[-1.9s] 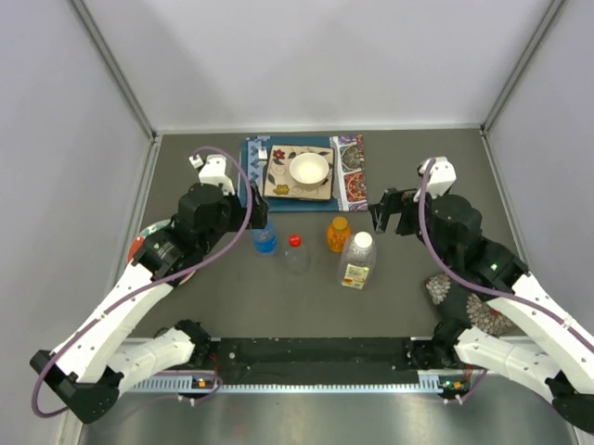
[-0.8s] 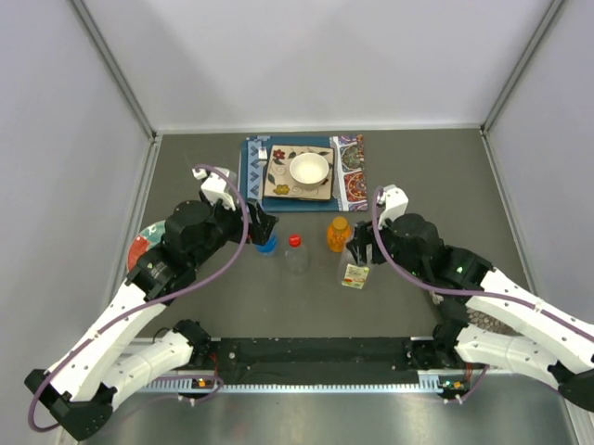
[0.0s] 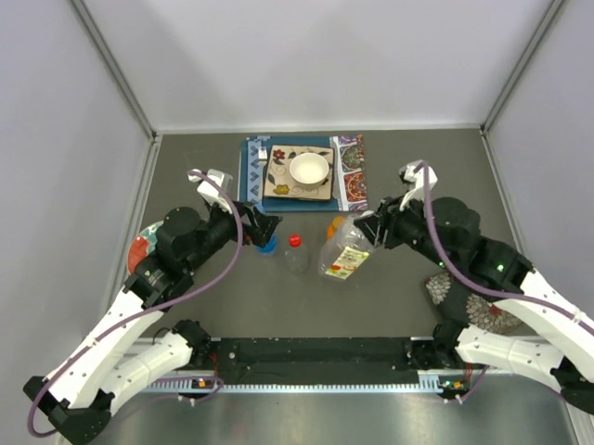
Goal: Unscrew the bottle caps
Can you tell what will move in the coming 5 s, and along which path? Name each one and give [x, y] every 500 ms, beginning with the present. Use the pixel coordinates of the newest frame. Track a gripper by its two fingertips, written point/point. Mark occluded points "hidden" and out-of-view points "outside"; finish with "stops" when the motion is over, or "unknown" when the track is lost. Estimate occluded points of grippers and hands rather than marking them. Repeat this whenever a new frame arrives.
large clear bottle with yellow label: [347, 248] [349, 266] [333, 300] [327, 294] [322, 287] [321, 279] [316, 271] [305, 262] [301, 258] [305, 244] [298, 196]
white bottle cap: [368, 219] [387, 245] [372, 272] [353, 260] [342, 250] [336, 243] [332, 233] [331, 223] [331, 219] [337, 199] [321, 156]
robot's left gripper: [251, 205]/[281, 215] [287, 206]/[301, 232] [308, 227]/[298, 265] [308, 240]/[298, 278] [305, 255]/[292, 293] [310, 257]/[296, 291] [311, 253]/[297, 288] [311, 250]/[298, 286] [312, 255]/[301, 284] [311, 238]/[309, 267] [283, 193]/[308, 214]
robot's right gripper: [357, 220]/[370, 215] [371, 250]/[376, 234] [360, 283]/[356, 263] [344, 272]/[337, 251] [334, 261]/[327, 242] [327, 256]/[319, 236] [317, 239]/[312, 219] [318, 227]/[314, 209] [322, 227]/[316, 209] [335, 203]/[341, 170] [343, 160]/[368, 152]

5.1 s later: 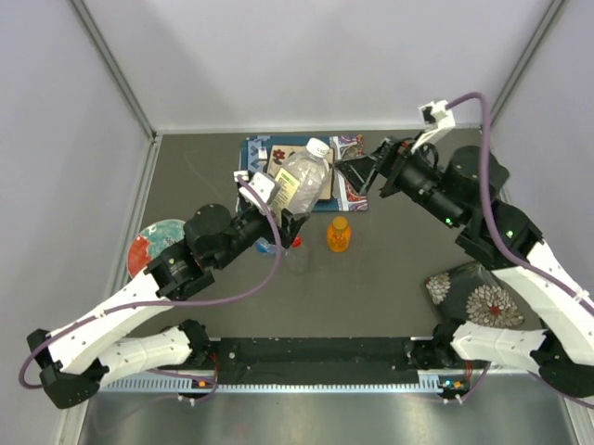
large clear bottle with yellow label: [297, 186] [294, 187] [291, 189] [291, 190] [290, 191] [308, 225] [313, 258] [312, 268] [315, 229] [318, 204] [317, 201]
white bottle cap: [317, 147] [311, 148] [308, 149] hidden [307, 150] [323, 180] [327, 212] [336, 228] [337, 191] [340, 173] hidden
robot's left gripper: [280, 193]/[307, 213] [271, 192]/[300, 210] [271, 195]/[300, 215] [271, 197]/[299, 216] [270, 196]/[299, 216] [304, 217]/[321, 246] [325, 251]/[321, 285] [323, 265]/[312, 299] [315, 221]/[326, 254] [298, 202]/[322, 228] [296, 200]/[322, 225]
robot's right gripper: [337, 161]/[363, 155] [320, 154]/[347, 151] [304, 149]/[328, 147] [302, 148]/[319, 147] [303, 152]/[313, 151] [314, 181]/[321, 171] [326, 221]/[325, 204] [343, 243]/[338, 219] [339, 186]/[354, 158] [330, 161]/[351, 154] [327, 160]/[345, 158]

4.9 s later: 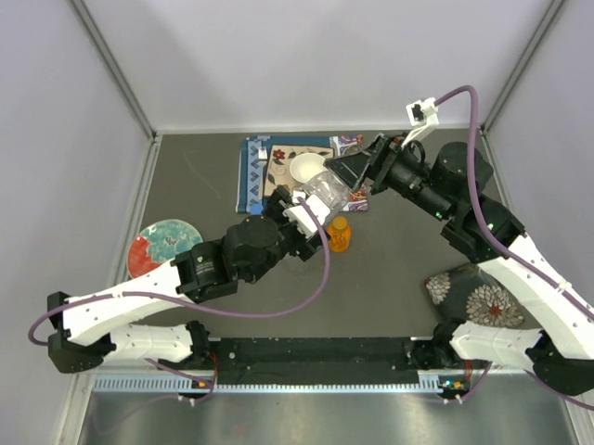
large clear bottle with yellow label: [316, 201] [318, 202] [321, 208] [321, 233] [318, 263] [320, 280] [320, 267] [327, 234] [321, 206] [318, 198] [318, 198]
white bottle cap: hidden hidden hidden [353, 198] [358, 226] [364, 247] [361, 232] [357, 195] [346, 170] hidden hidden
robot's left gripper: [296, 200]/[322, 226] [295, 199]/[321, 225] [301, 205]/[325, 232] [315, 225]/[328, 259] [327, 258]/[319, 291] [328, 276]/[313, 304] [329, 262]/[319, 293] [323, 226]/[332, 257] [303, 202]/[328, 227] [296, 198]/[324, 221] [296, 201]/[324, 224]
robot's right gripper: [327, 160]/[346, 157] [329, 165]/[340, 164] [334, 169]/[344, 168] [337, 195]/[342, 183] [342, 238]/[339, 218] [349, 262]/[341, 242] [346, 252]/[340, 219] [344, 181]/[357, 153] [337, 151]/[359, 149] [329, 158]/[349, 158] [333, 160]/[343, 160]

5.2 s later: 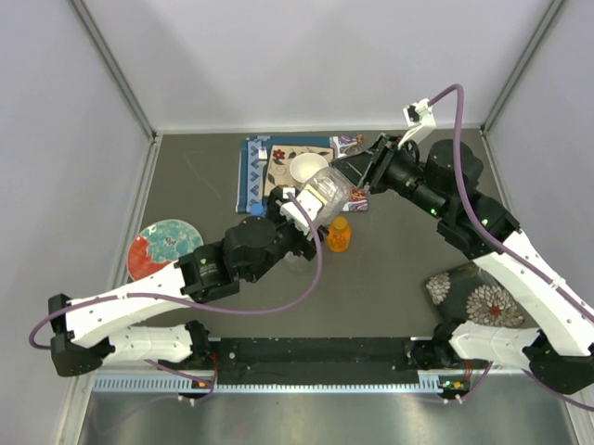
large clear bottle with yellow label: [320, 199] [325, 226] [324, 264] [323, 281] [326, 261] [320, 242] [300, 235] stops
white bottle cap: hidden [351, 181] [360, 226] [365, 250] [372, 217] [413, 154] hidden hidden hidden hidden [403, 217]
robot's left gripper: [300, 203]/[327, 226] [321, 221]/[334, 252] [337, 262]/[325, 293] [332, 282]/[312, 309] [337, 257]/[326, 288] [323, 236]/[326, 267] [299, 228]/[309, 260] [294, 230]/[306, 260] stops
robot's right gripper: [335, 161]/[345, 161] [340, 185]/[346, 175] [347, 238]/[345, 219] [359, 270]/[350, 250] [357, 223]/[358, 203] [403, 156]/[417, 157] [401, 212]/[412, 217] [399, 221]/[409, 225] [401, 214]/[411, 218] [399, 214]/[411, 219] [396, 212]/[412, 219]

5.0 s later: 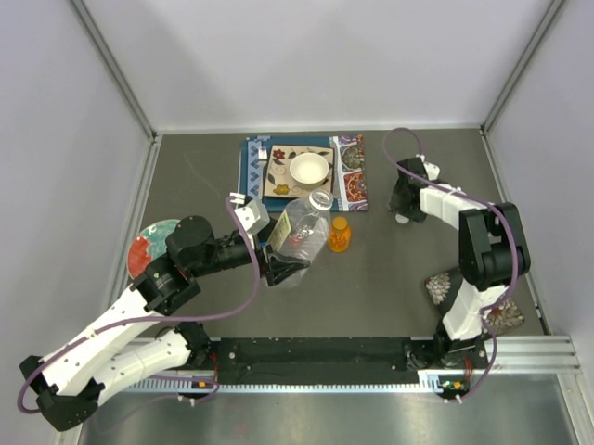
large clear bottle with yellow label: [300, 238] [306, 237] [315, 240] [316, 241] [318, 239] [359, 174] [406, 158] [413, 164] [412, 168] stops
robot's left gripper: [297, 232]/[309, 261] [302, 234]/[314, 261] [310, 234]/[322, 261] [313, 234]/[325, 261] [315, 231]/[327, 258] [271, 210]/[294, 241] [268, 228]/[290, 257] [270, 236]/[291, 264] [275, 239]/[296, 265] [278, 240]/[298, 266] [279, 241]/[299, 267]
robot's right gripper: [395, 211]/[413, 218] [387, 137]/[410, 147] [335, 185]/[354, 174] [327, 196]/[343, 186] [331, 195]/[338, 190] [374, 140]/[389, 138] [435, 114]/[449, 119] [427, 123]/[439, 127] [421, 133]/[433, 137] [413, 139]/[433, 145] [410, 138]/[432, 145]

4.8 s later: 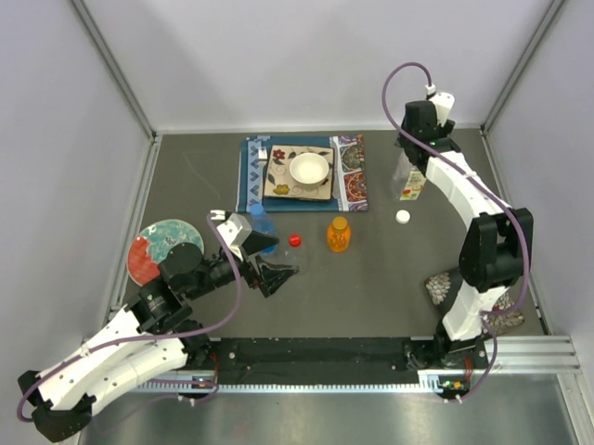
small orange bottle: [339, 235] [339, 235] [339, 235] [339, 235] [339, 235] [339, 235] [344, 228] [354, 214] [338, 228] [325, 236] [320, 236]
robot's left gripper: [279, 241]/[299, 267] [280, 242]/[299, 268] [276, 236]/[298, 260] [266, 228]/[292, 248] [266, 230]/[292, 250] [267, 232]/[292, 251] [267, 233]/[293, 252] [269, 212]/[299, 228] [309, 218]/[323, 247] [312, 218]/[323, 250] [320, 222]/[330, 252]
robot's right gripper: [410, 139]/[432, 146] [407, 138]/[434, 147] [374, 132]/[405, 135] [338, 216]/[366, 211] [328, 225]/[355, 221] [332, 223]/[347, 221] [338, 223]/[351, 221] [364, 199]/[377, 198] [349, 214]/[358, 211] [332, 218]/[338, 213] [326, 219]/[330, 214]

